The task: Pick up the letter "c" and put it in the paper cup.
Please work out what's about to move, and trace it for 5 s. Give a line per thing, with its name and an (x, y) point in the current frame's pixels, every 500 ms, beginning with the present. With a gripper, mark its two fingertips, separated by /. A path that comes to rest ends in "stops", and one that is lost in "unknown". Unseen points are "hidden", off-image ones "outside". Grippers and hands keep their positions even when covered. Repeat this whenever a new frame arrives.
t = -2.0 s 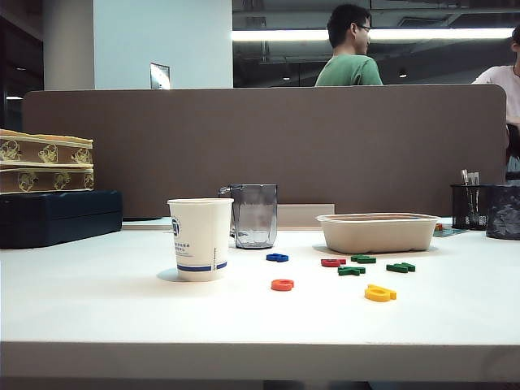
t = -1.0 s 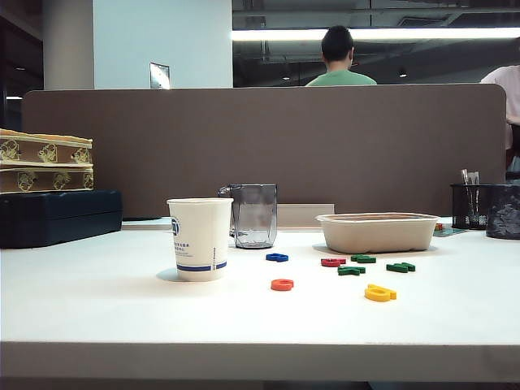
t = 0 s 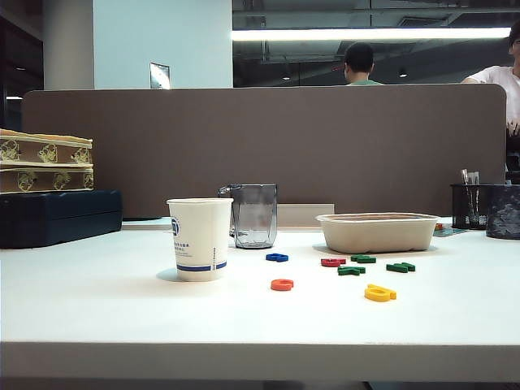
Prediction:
robot's left gripper: outside (38, 77)/(44, 77) (140, 133)/(145, 133) (185, 138)/(191, 136) (234, 182)/(240, 181) (258, 202)/(269, 202) (253, 247)/(275, 249) (273, 249)/(295, 251) (270, 264)/(292, 267) (269, 281)/(291, 285) (270, 281)/(292, 285)
robot's right gripper: outside (493, 47)/(505, 52) (435, 76)/(448, 81) (419, 62)/(433, 67) (420, 73)/(434, 76) (420, 75)/(439, 78) (422, 81)/(440, 83) (426, 91)/(444, 92) (428, 93)/(447, 94) stops

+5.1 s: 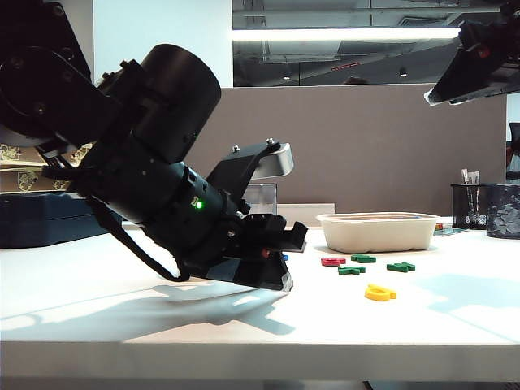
orange letter c: hidden (282, 284) (282, 285) (283, 285) (286, 285) (315, 282) (390, 274) stops
white paper cup: (200, 239) (200, 239) (200, 239) (200, 239) (200, 239) (200, 239) (203, 237) (218, 235) (222, 235) stops
robot's left gripper: (270, 281)/(292, 285) (275, 278)/(297, 282) (278, 279)/(300, 283) (283, 279)/(295, 281) (283, 279)/(295, 281) (283, 278)/(296, 280) (291, 266)/(302, 268) (318, 234)/(329, 235) (296, 172)/(308, 172) (230, 135)/(243, 134) (167, 142)/(180, 143)
robot's right gripper: (429, 97)/(448, 98) (429, 97)/(448, 98) (430, 99)/(448, 99) (433, 100)/(451, 100) (433, 100)/(451, 100) (433, 100)/(452, 100) (433, 100)/(452, 100) (440, 116)/(459, 116) (443, 129)/(463, 128) (443, 144)/(463, 143) (449, 228)/(469, 228)

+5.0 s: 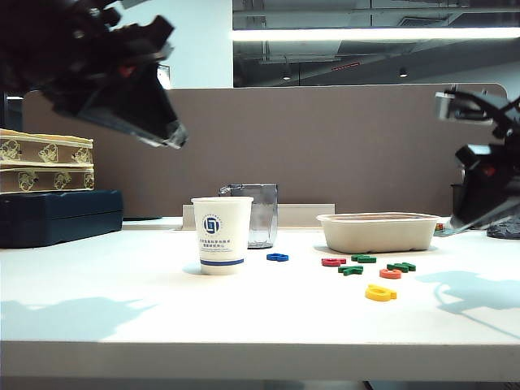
robot's left gripper: (173, 138)/(186, 140) (161, 146)/(174, 148) (161, 146)/(174, 148) (162, 140)/(175, 141) stops
robot's right gripper: (452, 220)/(473, 219) (414, 244)/(438, 247) (410, 255)/(434, 258) (405, 273)/(428, 275) (389, 265)/(411, 267) (383, 278)/(403, 275) (376, 277)/(396, 274) (377, 276)/(392, 274) (377, 276)/(392, 274) (381, 269)/(396, 267) (378, 267)/(397, 265)

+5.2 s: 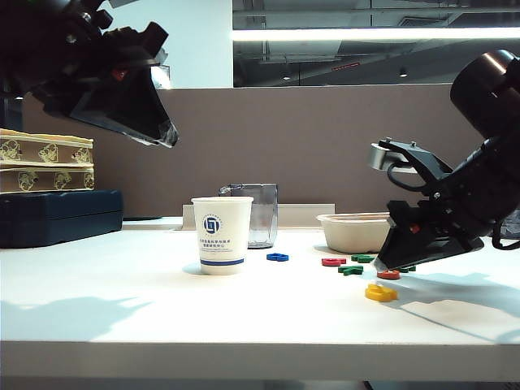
robot's right gripper: (377, 267)/(398, 265) (377, 275)/(398, 273) (377, 276)/(392, 274) (377, 276)/(392, 274) (380, 244)/(395, 243) (384, 256)/(407, 254) (392, 271)/(414, 268) (392, 271)/(414, 268) (392, 277)/(415, 274) (384, 279)/(406, 275) (382, 278)/(404, 274)

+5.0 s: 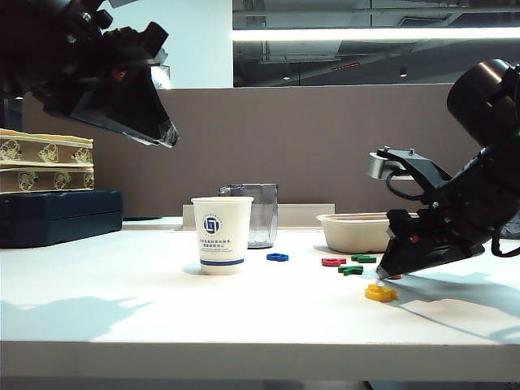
orange letter c: (391, 274) (391, 274) (392, 274) (399, 275) (402, 275) (376, 271) stops
robot's left gripper: (162, 138)/(175, 140) (162, 138)/(175, 140) (162, 138)/(175, 140) (162, 138)/(175, 140) (162, 138)/(175, 140) (162, 138)/(175, 140) (187, 113)/(200, 112) (193, 95)/(206, 93) (162, 70)/(174, 68) stops
robot's right gripper: (382, 278)/(404, 274) (378, 279)/(400, 275) (381, 279)/(398, 276) (385, 276)/(397, 274) (391, 267)/(404, 265) (367, 211)/(379, 211) (361, 184)/(373, 184) (372, 127)/(384, 128) (394, 135)/(413, 139) (383, 211)/(406, 213) (380, 235)/(402, 233)

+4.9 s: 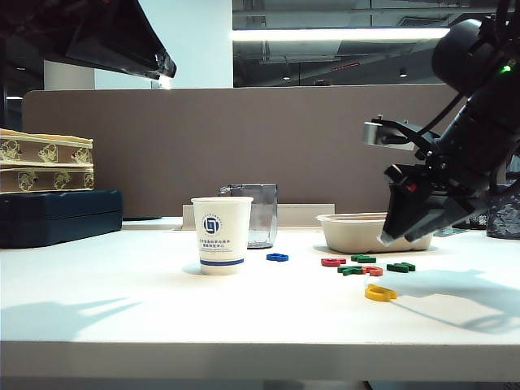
robot's left gripper: (161, 73)/(173, 71) (159, 80)/(171, 79) (158, 81)/(170, 80) (158, 81)/(170, 80) (158, 81)/(170, 80) (158, 81)/(170, 80) stops
robot's right gripper: (384, 242)/(406, 242) (372, 221)/(395, 219) (384, 257)/(410, 253) (372, 261)/(399, 256) (375, 271)/(402, 265) (376, 280)/(403, 274) (364, 279)/(388, 274) (360, 277)/(383, 273) (366, 278)/(389, 274) stops

